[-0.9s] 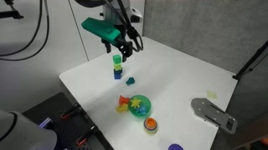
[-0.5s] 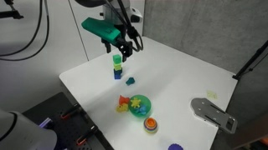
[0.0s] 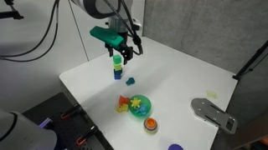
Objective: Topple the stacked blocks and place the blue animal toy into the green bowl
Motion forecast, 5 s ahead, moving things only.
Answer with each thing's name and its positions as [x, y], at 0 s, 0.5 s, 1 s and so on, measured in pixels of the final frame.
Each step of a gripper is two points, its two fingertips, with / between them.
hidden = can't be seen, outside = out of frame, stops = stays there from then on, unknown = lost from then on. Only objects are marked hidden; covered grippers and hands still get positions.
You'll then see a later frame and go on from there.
green block: [117, 59] [117, 59] [117, 59] hidden hidden hidden hidden hidden hidden [116, 51] [116, 51]
lime block: [117, 66] [117, 66] [117, 66] [117, 66] hidden hidden hidden hidden hidden [115, 59] [115, 59]
dark blue block: [118, 71] [118, 71] [118, 71] [118, 71] [118, 71] [118, 71] hidden hidden hidden [121, 65] [121, 65]
gripper: [124, 65]/[112, 57] [128, 66]/[117, 59] [125, 68]/[115, 62] [122, 74]/[112, 68] [118, 77]/[109, 72] [118, 79]/[109, 75] [122, 76]/[113, 73] [127, 65]/[119, 63] [137, 66]/[129, 63] [141, 74]/[133, 70] [138, 78]/[130, 73]

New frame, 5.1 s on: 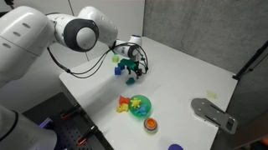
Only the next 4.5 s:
teal blue animal toy: [130, 81] [130, 81] [132, 80] [138, 84] [143, 88] [144, 96] [144, 101] stops
gripper: [137, 78]/[130, 74] [135, 82]/[129, 78] [135, 80]/[132, 78] [140, 76]/[138, 75] [147, 84]/[144, 82] [147, 97]/[144, 95] [150, 97]/[143, 91] [150, 83]/[141, 77] [141, 68]/[130, 62] [137, 61]/[126, 55]

